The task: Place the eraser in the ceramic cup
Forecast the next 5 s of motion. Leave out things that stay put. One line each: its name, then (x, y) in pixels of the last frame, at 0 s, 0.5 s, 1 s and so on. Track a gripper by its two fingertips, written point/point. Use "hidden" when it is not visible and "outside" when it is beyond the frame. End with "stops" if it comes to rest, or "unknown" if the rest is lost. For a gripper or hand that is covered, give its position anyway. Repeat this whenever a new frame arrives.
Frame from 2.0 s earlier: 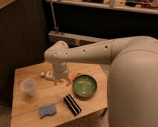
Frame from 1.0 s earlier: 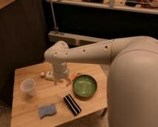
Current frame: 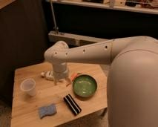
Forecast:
robot's right gripper: (55, 84)/(70, 82) (56, 83)/(71, 81) (60, 78)/(72, 77) (56, 84)/(69, 80) (55, 93)/(68, 86) (55, 97)/(68, 90) (58, 101)/(70, 94) (59, 101)/(72, 95) (61, 100)/(73, 94) (60, 100)/(72, 95) (64, 99)/(67, 98)

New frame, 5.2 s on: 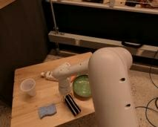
black eraser with white stripes: (73, 105) (71, 102) (67, 92) (59, 76) (49, 68) (38, 67) (31, 68) (28, 72) (27, 75) (27, 76) (26, 77)
robot's right gripper: (65, 99)/(66, 98) (65, 98)/(66, 97) (61, 86)/(62, 86) (55, 68)/(56, 67) (44, 58)/(45, 58) (35, 56)/(36, 56) (25, 61)/(26, 60) (23, 63)/(24, 63) (22, 66)/(23, 66) (21, 68)/(22, 67) (20, 69)/(21, 68)

